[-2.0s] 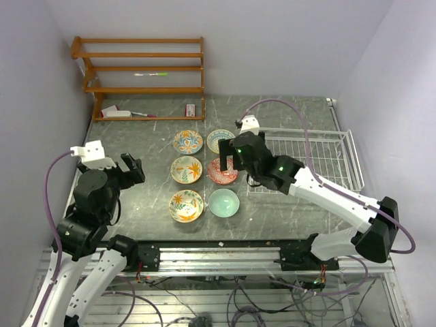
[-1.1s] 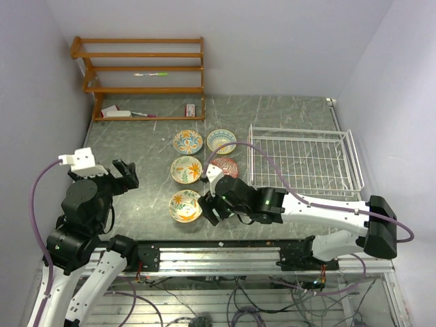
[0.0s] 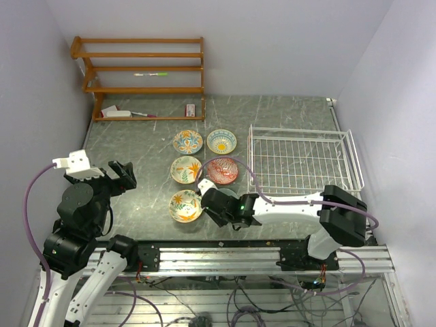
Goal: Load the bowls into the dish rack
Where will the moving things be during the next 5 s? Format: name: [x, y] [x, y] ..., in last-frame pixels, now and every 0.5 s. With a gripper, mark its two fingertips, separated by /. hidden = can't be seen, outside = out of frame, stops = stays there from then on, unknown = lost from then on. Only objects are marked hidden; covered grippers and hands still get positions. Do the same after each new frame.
pale green bowl: [224, 202] hidden [255, 143] [264, 142] [274, 145] [271, 151] [268, 157] [270, 159] [274, 159] [279, 161] [283, 162]
robot's right gripper: [215, 217]/[219, 212] [215, 214]/[216, 213] [221, 172]/[222, 171] [267, 140]/[268, 140] [273, 142]/[273, 142] [270, 148]/[270, 148] [268, 150]/[268, 151] [270, 152]/[270, 154] [276, 152]/[277, 157] [283, 153]/[287, 158] [287, 153]/[293, 160]

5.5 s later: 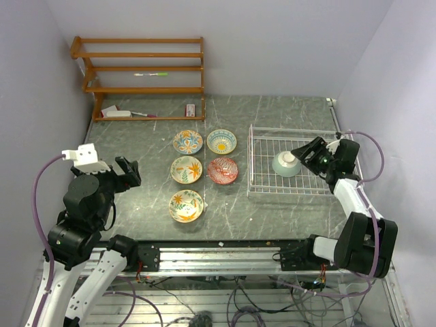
pale green bowl: [287, 163] [287, 164] [287, 164] [287, 163] [294, 163] [314, 162] [320, 159] [326, 156] stops
robot's left gripper: [108, 167]/[136, 162] [110, 167]/[137, 162] [112, 167]/[138, 163] [113, 167]/[140, 163] [115, 168]/[141, 164] [119, 167]/[145, 164] [121, 164]/[147, 161] [122, 162]/[148, 159] [120, 163]/[146, 160] [119, 164]/[145, 161] [113, 167]/[139, 164]
robot's right gripper: [293, 151]/[302, 160] [296, 149]/[309, 158] [283, 153]/[302, 157] [283, 156]/[300, 159] [289, 154]/[300, 157] [316, 153]/[327, 158] [326, 149]/[336, 156] [331, 146]/[340, 153] [329, 142]/[342, 152] [324, 129]/[342, 143] [229, 146]/[248, 142]

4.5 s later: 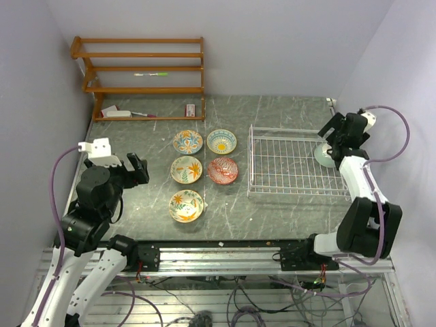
red and blue patterned bowl: [222, 170] [222, 170] hidden [223, 170] [221, 161] [254, 148] [273, 150] [270, 161] [274, 160] [280, 161] [284, 162]
robot's left gripper: [119, 164]/[145, 161] [113, 168]/[139, 164] [106, 168]/[133, 164] stops
robot's right gripper: [325, 130]/[343, 143] [230, 145]/[250, 141] [206, 179]/[220, 171] [213, 183]/[217, 180] [208, 178]/[210, 177] [248, 146]/[249, 146] [274, 153]/[274, 153] [270, 155]/[271, 156] [276, 154]/[276, 156] [284, 156]/[286, 160] [290, 153]/[297, 161]

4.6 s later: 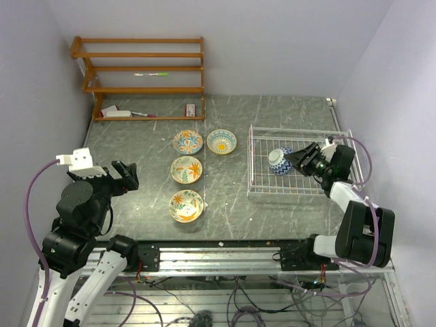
red and blue patterned bowl: [281, 161] [285, 162] [289, 163] [290, 163] [290, 163] [292, 163] [301, 153] [302, 161] [306, 166] [312, 171] [315, 174]
robot's left gripper: [107, 168]/[134, 164] [107, 168]/[134, 164] [107, 169]/[134, 164] [109, 169]/[136, 165] [109, 169]/[136, 165] [109, 169]/[136, 165] [109, 168]/[136, 165] [110, 169]/[136, 166] [113, 169]/[139, 166] stops
robot's right gripper: [285, 155]/[289, 161] [291, 155]/[299, 163] [295, 154]/[305, 163] [285, 146]/[302, 153] [287, 155]/[306, 160] [289, 155]/[303, 159] [300, 154]/[304, 155] [294, 146]/[313, 153] [298, 147]/[316, 154] [312, 159]/[330, 169] [313, 155]/[330, 165]

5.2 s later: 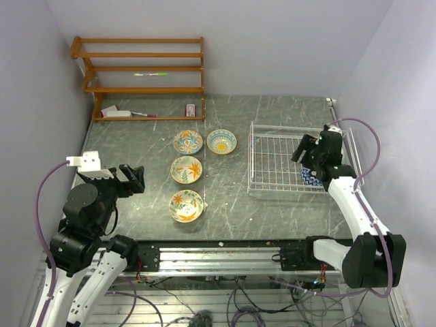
red and blue patterned bowl: [315, 174] [316, 174] [321, 175] hidden hidden hidden [336, 178] stops
robot's right gripper: [295, 154]/[312, 161] [287, 160]/[303, 167] [297, 161]/[314, 170] [304, 165]/[321, 174] [309, 167]/[325, 177] [293, 154]/[312, 162] [225, 139]/[244, 135] [209, 150]/[224, 143] [209, 156]/[219, 150] [212, 150]/[214, 149] [203, 141]/[204, 140]

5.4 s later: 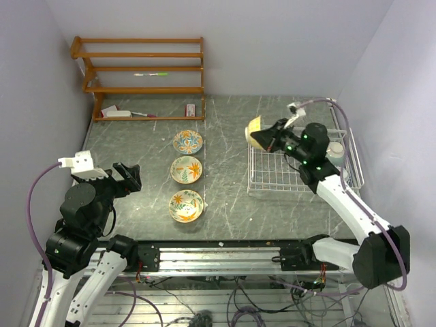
yellow bowl with sun pattern: [255, 133] [274, 149] [272, 154] [272, 155] [272, 156] [275, 158] [282, 160] [285, 161] stops
robot's right gripper: [251, 133]/[252, 133] [277, 144]/[277, 145] [275, 145]/[275, 146] [273, 149]/[273, 150] [279, 148]/[281, 152] [286, 150]/[289, 154] [291, 152]/[295, 157] [292, 146]/[305, 156] [278, 153]/[300, 158] [283, 154]/[302, 159] [285, 152]/[298, 155]

